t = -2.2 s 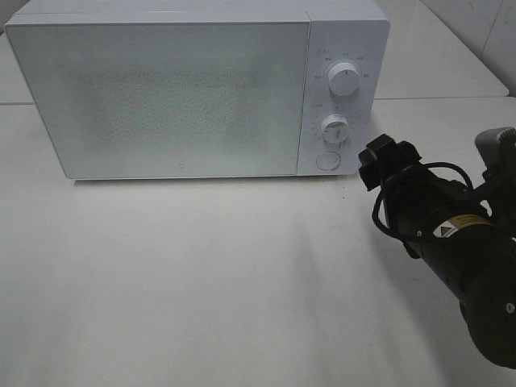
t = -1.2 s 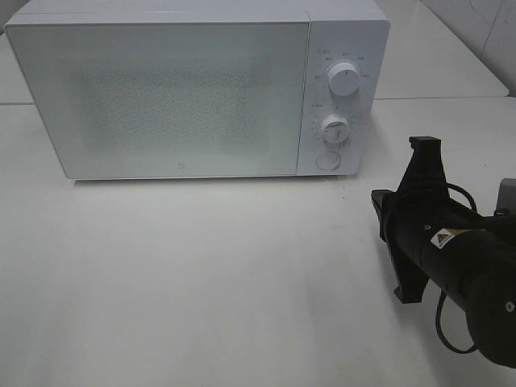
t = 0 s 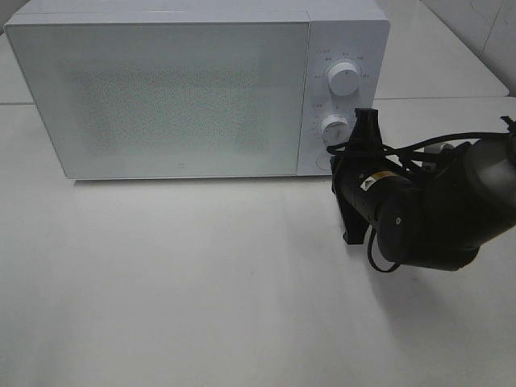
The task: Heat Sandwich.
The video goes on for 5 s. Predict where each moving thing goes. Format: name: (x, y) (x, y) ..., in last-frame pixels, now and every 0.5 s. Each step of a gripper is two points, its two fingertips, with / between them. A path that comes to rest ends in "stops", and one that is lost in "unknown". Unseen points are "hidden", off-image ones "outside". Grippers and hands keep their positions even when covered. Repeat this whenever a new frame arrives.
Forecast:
white microwave door: (168, 101) (168, 101) (163, 112) (158, 124) (153, 135) (105, 173) (87, 185) stops
right gripper: (334, 169)/(334, 162) (326, 164)/(326, 158) (326, 164)/(326, 157) (326, 163)/(326, 157) (326, 163)/(326, 156) (325, 163)/(325, 156) (325, 163)/(325, 156) (328, 160)/(328, 153) (335, 154)/(335, 148) (339, 181)/(336, 175) (344, 223)/(331, 204)

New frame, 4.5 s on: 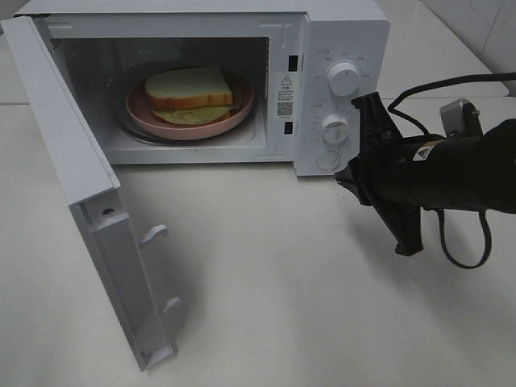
right gripper: (339, 181)/(336, 175) (344, 223)/(331, 204) (361, 256)/(348, 220) (393, 252)/(397, 210) (403, 246)/(406, 223) (409, 263)/(422, 241) (388, 259)/(412, 235) (335, 220)/(350, 196) (270, 189)/(280, 169) (239, 168)/(245, 150) (231, 152)/(235, 137)

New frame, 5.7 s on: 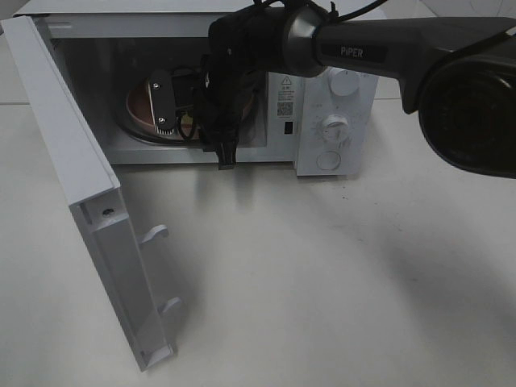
pink plate: (189, 106) (198, 99) (197, 100) (190, 101) (189, 108) (195, 119) (208, 128) (238, 141) (278, 161) (339, 166) (406, 168)
sandwich: (191, 95) (198, 88) (199, 89) (193, 89) (192, 96) (196, 107) (208, 116) (238, 127) (276, 146) (339, 150) (408, 152)
right gripper: (219, 131)/(221, 118) (223, 127)/(225, 116) (224, 127)/(226, 117) (220, 128)/(223, 119) (224, 136)/(228, 126) (235, 146)/(240, 136) (254, 155)/(259, 146) (291, 171)/(296, 161) (336, 194)/(342, 183) (392, 203)/(397, 192) (451, 209)/(456, 198)

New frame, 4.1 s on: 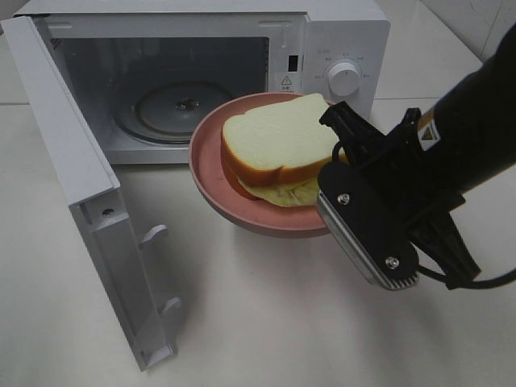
pink plate: (285, 164) (352, 166) (419, 169) (470, 177) (504, 199) (514, 214) (514, 231) (514, 248) (514, 258) stops
sandwich: (284, 149) (353, 151) (422, 153) (476, 161) (508, 184) (514, 202) hidden hidden hidden hidden (514, 244)
right gripper: (345, 198)/(351, 188) (404, 204)/(409, 194) (463, 210)/(468, 199) (497, 220)/(501, 209) (511, 235)/(513, 224) (514, 245)/(514, 234) (510, 255)/(514, 245) (506, 264)/(513, 256) (490, 277)/(500, 269) (490, 277)/(500, 269) (477, 285)/(502, 263)

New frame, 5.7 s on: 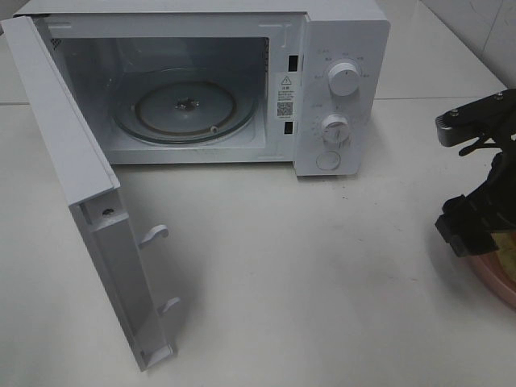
right gripper: (458, 252)/(485, 248) (472, 240)/(506, 240) outside outside outside outside outside outside outside outside outside

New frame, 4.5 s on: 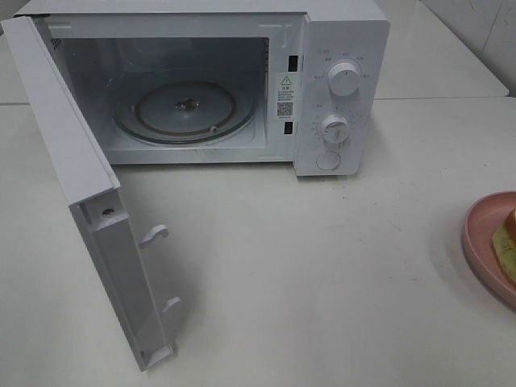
white microwave door: (87, 185) (87, 185) (87, 185) (87, 185) (87, 185) (87, 185) (92, 182) (100, 177) (109, 171) (134, 142) (159, 114)
left gripper: outside outside outside outside outside outside outside outside (60, 128)/(64, 135) (108, 121)/(112, 127) (155, 114)/(160, 119)

